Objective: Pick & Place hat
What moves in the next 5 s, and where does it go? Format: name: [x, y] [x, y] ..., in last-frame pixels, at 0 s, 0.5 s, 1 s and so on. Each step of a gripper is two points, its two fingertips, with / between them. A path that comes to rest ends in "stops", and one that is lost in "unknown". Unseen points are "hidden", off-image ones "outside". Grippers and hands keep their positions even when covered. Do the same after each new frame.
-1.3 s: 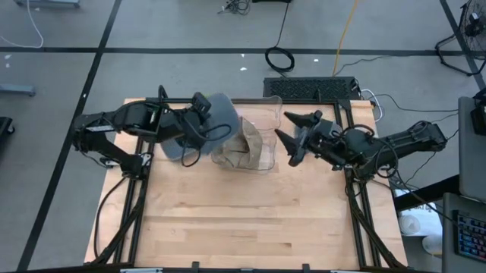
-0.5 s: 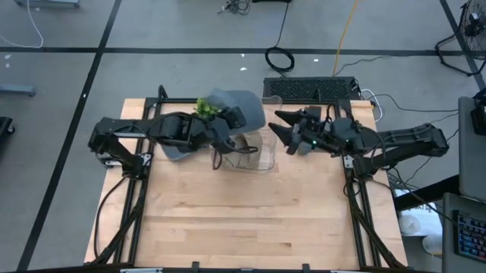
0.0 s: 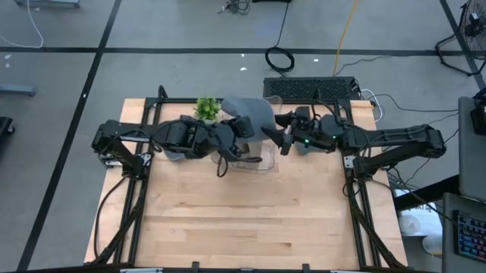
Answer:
blue-grey baseball cap: [248, 119] [256, 115] [265, 110] [273, 105] [288, 108] [290, 108] [291, 108] [290, 107] [275, 103] [244, 86] [229, 63]
robot's left gripper: [249, 119]/[249, 119] [248, 123]/[248, 123] [248, 119]/[247, 120] [244, 110]/[243, 114] [244, 99]/[248, 111] [254, 98]/[257, 113] [260, 103]/[263, 118] [264, 111]/[264, 112] [256, 103]/[256, 104] [230, 66]/[229, 66] [213, 39]/[213, 40]
robot's right gripper: [262, 126]/[268, 116] [261, 125]/[263, 123] [271, 119]/[271, 119] [291, 114]/[291, 114] [308, 116]/[308, 116] [314, 118]/[314, 118] [314, 118]/[314, 118] [314, 117]/[314, 117] [312, 106]/[312, 105] [305, 109]/[313, 99] [300, 108]/[310, 97]

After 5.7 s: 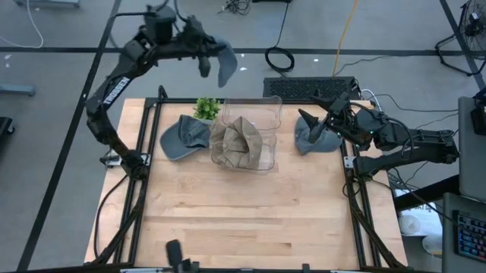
blue-grey baseball cap: [224, 61] [229, 78] [230, 92] [234, 102] [236, 106] stops
robot's left gripper: [225, 44]/[225, 45] [233, 67]/[233, 69] [236, 83]/[236, 84] [240, 95]/[239, 96] [233, 96]/[234, 97] [233, 91]/[235, 97] [234, 79]/[238, 89] [233, 76]/[233, 87] [212, 77]/[211, 92] [201, 91]/[204, 105] [184, 98]/[187, 110]
robot's right gripper: [299, 109]/[310, 97] [299, 109]/[310, 97] [296, 110]/[307, 99] [296, 110]/[306, 99] [296, 110]/[306, 99] [296, 110]/[306, 99] [296, 111]/[306, 99] [296, 111]/[306, 99] [296, 111]/[306, 99] [298, 110]/[309, 99] [309, 112]/[323, 109]

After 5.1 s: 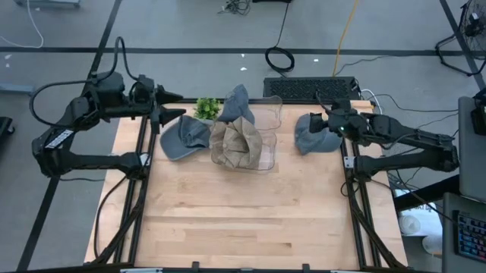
blue-grey baseball cap: [317, 135] [317, 135] [317, 135] [317, 135] [317, 134] [313, 130] [304, 126] [296, 125] [292, 124] [296, 117] [307, 99]
robot's left gripper: [184, 98]/[187, 110] [184, 101]/[187, 114] [183, 102]/[187, 115] [182, 106]/[186, 118] [181, 111]/[184, 123] [181, 111]/[184, 123] [184, 111]/[187, 124] [188, 111]/[191, 123] stops
robot's right gripper: [311, 113]/[325, 111] [324, 114]/[339, 114] [325, 119]/[341, 120] [331, 131]/[346, 135] [334, 135]/[348, 139] [329, 127]/[342, 132] [314, 124]/[323, 131] [309, 120]/[317, 126] [302, 116]/[305, 118] [305, 113]/[305, 113] [318, 114]/[318, 114]

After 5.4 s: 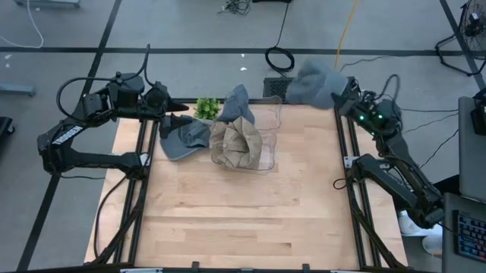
blue-grey baseball cap: [317, 86] [314, 66] [292, 66] [267, 71] [256, 76] [246, 82] [244, 84] [219, 91] [190, 95] [202, 84] [223, 81]
robot's left gripper: [189, 109]/[193, 120] [194, 94]/[195, 105] [191, 79]/[191, 87] [199, 67]/[200, 77] [213, 74]/[214, 84] [217, 87]/[216, 93] [216, 86]/[216, 87] [190, 78]/[190, 79] [179, 73]/[179, 74] [202, 58]/[202, 59] [221, 61]/[222, 62]
robot's right gripper: [331, 95]/[331, 95] [338, 81]/[338, 81] [317, 81]/[317, 81] [293, 87]/[293, 87] [276, 96]/[276, 96] [276, 96]/[276, 96] [275, 97]/[275, 97] [268, 110]/[268, 103] [269, 101]/[271, 95] [271, 94]/[274, 87] [289, 73]/[294, 68]

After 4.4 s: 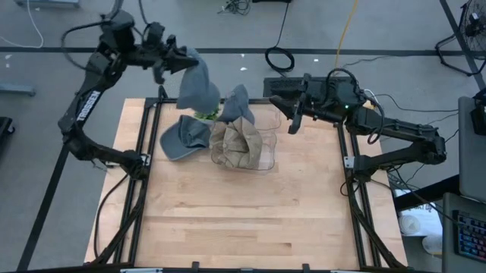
blue-grey baseball cap: [197, 85] [221, 81] [232, 83] [243, 91] [250, 100] [249, 105] [252, 106] [252, 107] [248, 105] stops
robot's left gripper: [197, 60]/[197, 61] [218, 60]/[219, 61] [235, 65]/[235, 66] [252, 75]/[252, 76] [262, 90]/[262, 91] [255, 95]/[255, 96] [256, 96]/[256, 98] [260, 98]/[260, 99] [249, 91]/[250, 96] [244, 94]/[249, 104] [235, 97]/[237, 107]
robot's right gripper: [269, 99]/[272, 92] [286, 74]/[291, 68] [298, 70]/[302, 66] [296, 76]/[299, 72] [293, 80]/[297, 77] [293, 81]/[296, 77] [293, 81]/[296, 77] [293, 81]/[296, 77] [293, 81]/[296, 77] [291, 86]/[294, 83] [271, 100]/[273, 96]

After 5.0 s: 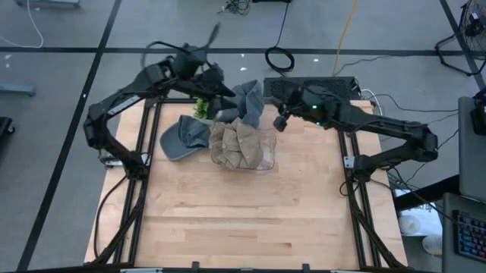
robot's left gripper: [235, 97]/[237, 107] [222, 94]/[223, 103] [218, 104]/[220, 112] [217, 105]/[219, 112] [218, 110]/[219, 116] [198, 117]/[200, 124] [173, 128]/[175, 135] [168, 139]/[173, 152] [167, 150]/[171, 162] [170, 154]/[176, 164] [179, 150]/[185, 158]
robot's right gripper: [271, 100]/[273, 96] [252, 114]/[254, 110] [244, 113]/[246, 110] [239, 119]/[240, 115] [250, 114]/[252, 110] [263, 121]/[265, 116] [265, 122]/[267, 115] [264, 126]/[268, 112] stops

